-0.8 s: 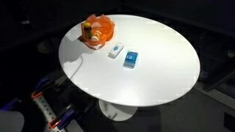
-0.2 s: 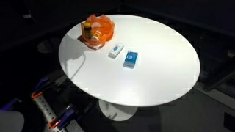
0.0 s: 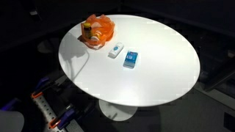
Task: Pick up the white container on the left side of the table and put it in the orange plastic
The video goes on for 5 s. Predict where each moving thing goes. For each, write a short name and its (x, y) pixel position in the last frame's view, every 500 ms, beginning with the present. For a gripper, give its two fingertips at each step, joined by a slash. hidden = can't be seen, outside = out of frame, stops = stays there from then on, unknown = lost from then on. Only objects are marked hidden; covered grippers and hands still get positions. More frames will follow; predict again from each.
white bottle with blue label: (116, 50) (116, 50) (116, 50) (116, 50) (116, 50) (116, 50) (116, 50) (116, 50) (118, 49) (117, 47) (108, 38)
gripper: (37, 21)/(32, 9) (59, 19)/(53, 10) (85, 25)/(76, 18) (104, 34)/(93, 27) (116, 44)/(106, 37) (117, 45)/(107, 38) (118, 46)/(108, 38) (119, 52)/(109, 45) (119, 56)/(112, 51) (119, 50)/(114, 47) (109, 43)/(104, 39)

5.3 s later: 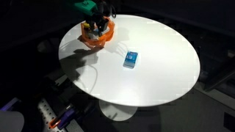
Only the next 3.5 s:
white bottle with blue label: (99, 32) (93, 29) (93, 30) (96, 31) (98, 30) (105, 35) stops
gripper: (100, 36)/(94, 33) (94, 33)/(87, 29) (94, 36)/(87, 32) (99, 35)/(92, 32) (101, 33)/(94, 30) (106, 29)/(94, 24) (109, 26)/(97, 20) (115, 20)/(103, 14)

